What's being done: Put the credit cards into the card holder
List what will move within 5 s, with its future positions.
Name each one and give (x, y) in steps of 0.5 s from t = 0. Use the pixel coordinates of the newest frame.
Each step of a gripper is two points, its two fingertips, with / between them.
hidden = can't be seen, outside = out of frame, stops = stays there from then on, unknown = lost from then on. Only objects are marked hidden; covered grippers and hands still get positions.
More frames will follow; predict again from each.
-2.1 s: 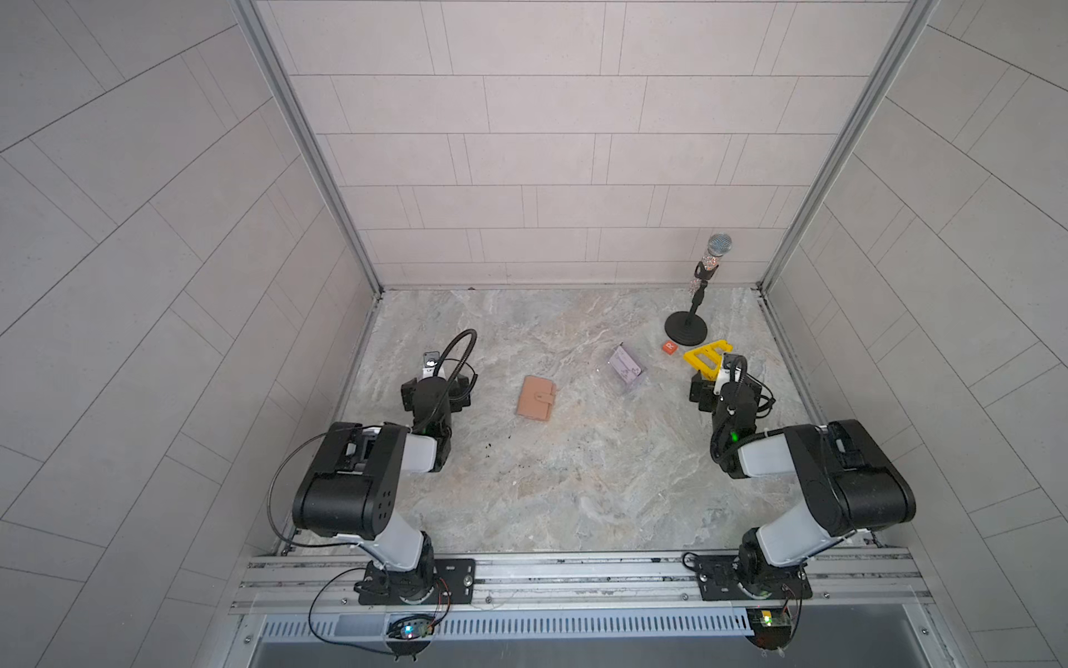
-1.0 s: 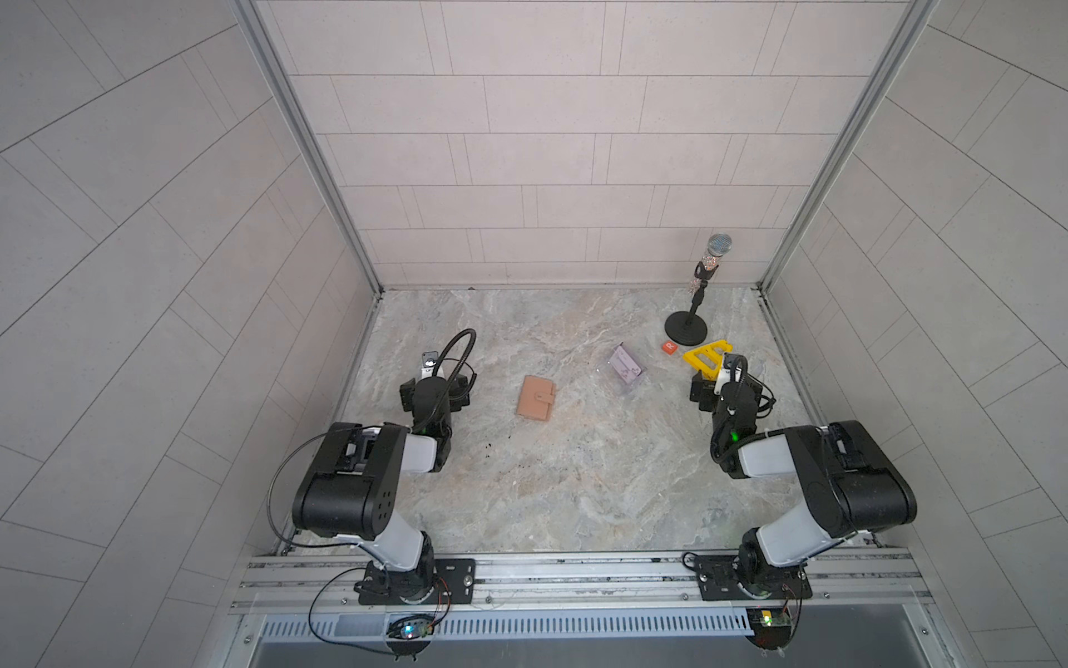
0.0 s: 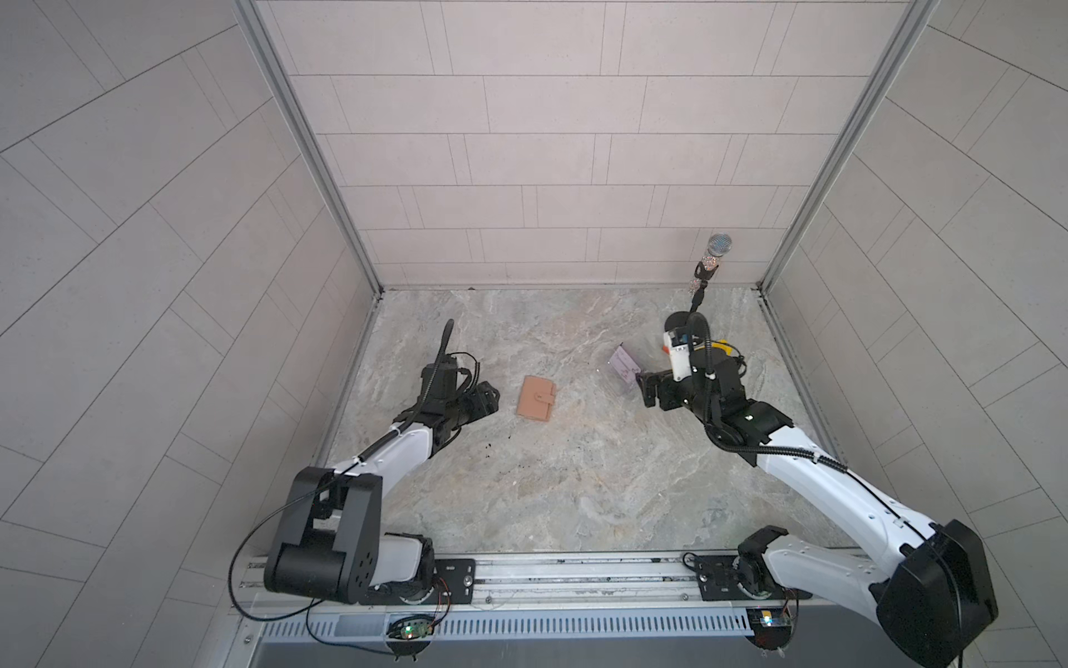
left gripper: (494, 406)/(496, 392) (512, 405)/(512, 394) (526, 404)/(526, 396) (526, 406)/(526, 398) (526, 407)/(526, 400) (526, 408)/(526, 401) (527, 408)/(527, 402) (529, 409)/(529, 402) (528, 412)/(528, 405) (526, 418)/(526, 412) (526, 421)/(526, 414)
right gripper: (637, 377)/(646, 402) (587, 386)/(595, 404) (546, 392)/(553, 406) (542, 391)/(548, 405) (537, 390)/(544, 405) (535, 389)/(542, 404) (538, 389)/(546, 404) (541, 389)/(549, 404) (553, 391)/(559, 403) (562, 403)/(566, 410) (562, 406)/(565, 412)

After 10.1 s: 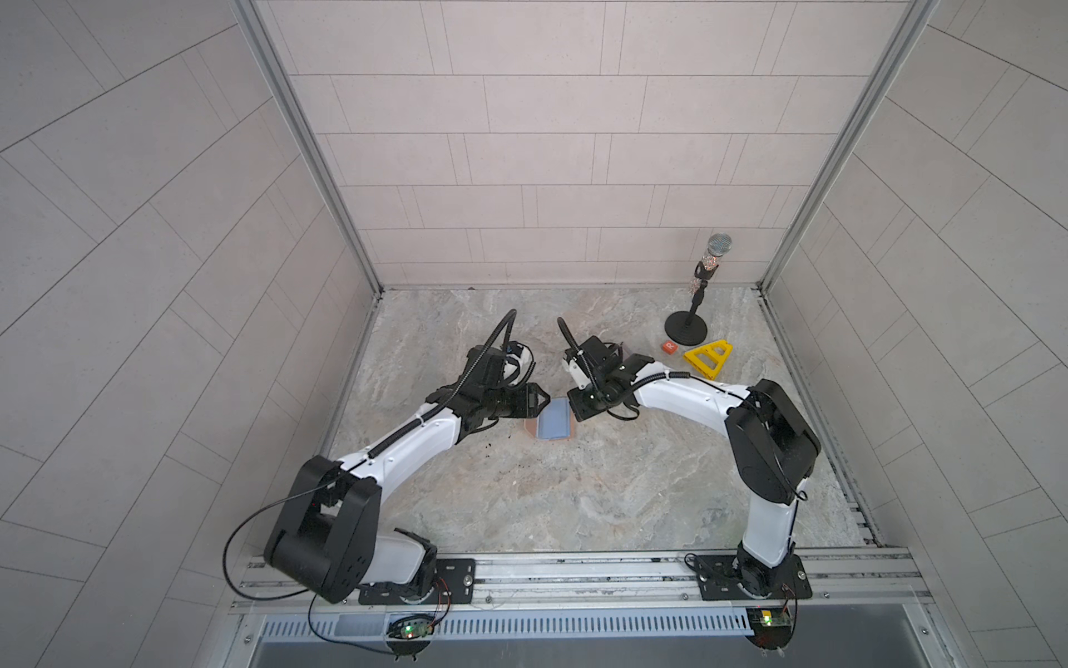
left gripper: (549, 404)/(549, 397) (546, 417)/(546, 410) (550, 424)/(550, 417) (556, 425)/(556, 419) (556, 428)/(557, 421) (555, 429)/(557, 423) (552, 429)/(554, 423) stops

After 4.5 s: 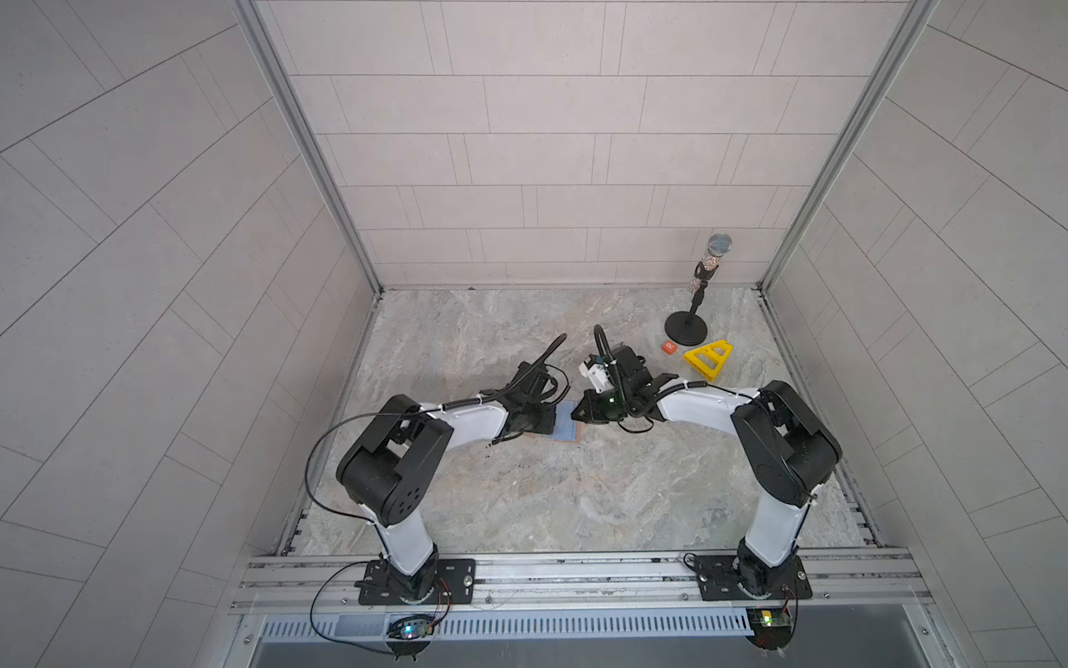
left gripper: (552, 431)/(554, 424) (546, 433)/(547, 426) (539, 434)/(541, 428) (532, 436)/(534, 429) (526, 438)/(528, 431) (522, 438)/(524, 431) (529, 432)/(531, 425) (531, 430)/(533, 423) (530, 431)/(532, 425) (530, 430)/(532, 423) (536, 416)/(537, 409)
right gripper: (571, 414)/(572, 419) (570, 416)/(571, 421) (568, 417)/(570, 423) (567, 419)/(569, 424) (551, 419)/(553, 424) (537, 419)/(540, 424) (536, 419)/(539, 424) (540, 418)/(543, 423) (547, 417)/(550, 422) (552, 414)/(555, 419) (551, 404)/(554, 409)

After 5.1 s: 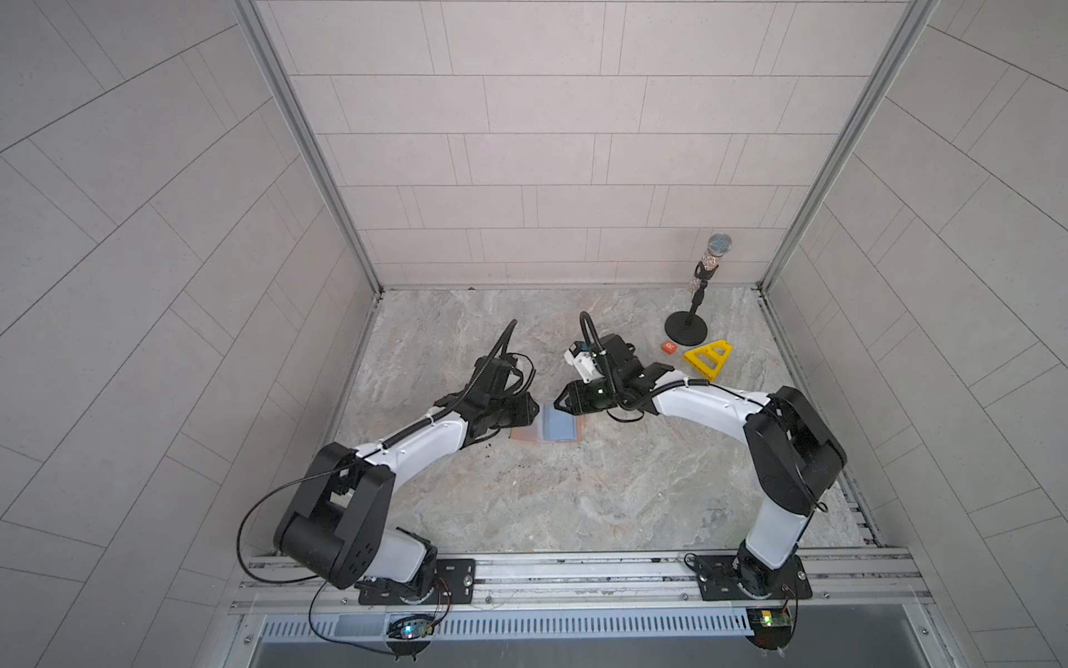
left gripper: (537, 414)/(539, 407) (551, 400)/(551, 393) (580, 380)/(580, 374) (603, 366)/(603, 359) (609, 365)/(609, 358) (614, 367)/(614, 361) (611, 371)/(611, 365) stops
right gripper: (552, 402)/(556, 407) (594, 380)/(598, 385) (617, 364)/(621, 370) (626, 355)/(631, 361) (625, 359)/(629, 364) (620, 372)/(625, 376) (619, 377)/(624, 380) (619, 360)/(624, 365) stops

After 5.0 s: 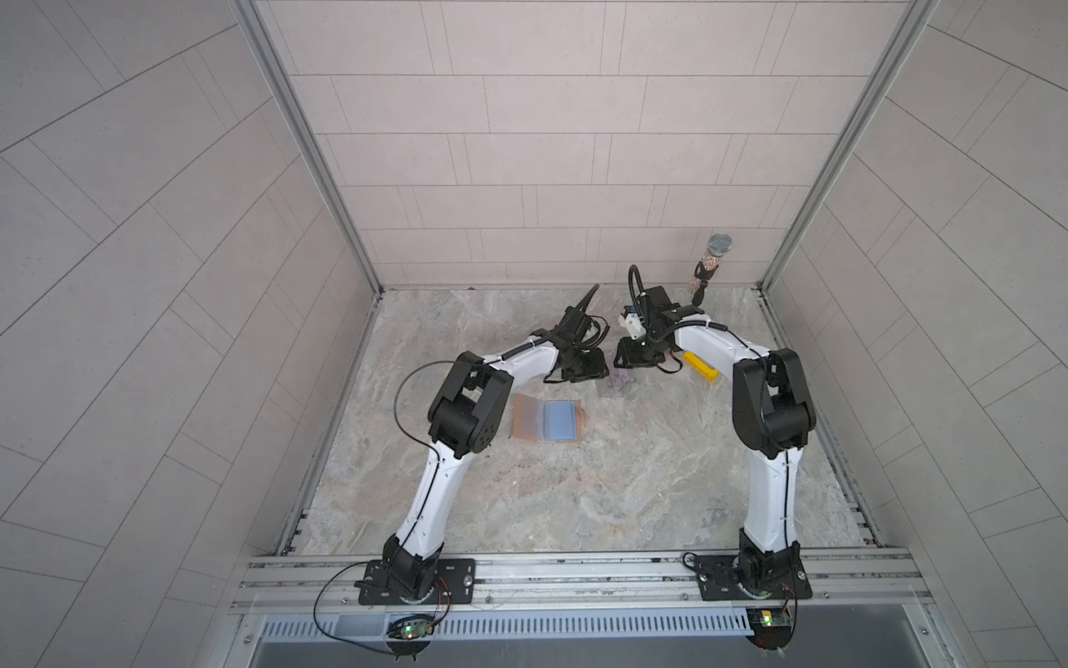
pale pink credit card: (621, 371) (621, 371) (621, 371) (621, 370) (621, 369) (622, 367) (622, 367) (628, 363) (629, 357) (596, 382) (564, 399)
left gripper: (607, 376)/(607, 369) (607, 376)/(607, 369) (607, 376)/(607, 369) (607, 376)/(607, 369) (607, 376)/(607, 369) (607, 376)/(607, 369) (607, 376)/(607, 369) (614, 369)/(614, 362) (602, 354)/(602, 347) (549, 397)/(549, 391) (532, 414)/(534, 407)
right gripper: (614, 362)/(621, 367) (617, 362)/(624, 366) (617, 364)/(624, 369) (620, 363)/(626, 367) (623, 362)/(628, 365) (624, 360)/(629, 364) (624, 359)/(629, 362) (638, 349)/(642, 353) (636, 347)/(637, 352) (597, 372)/(599, 377) (567, 391)/(569, 396)

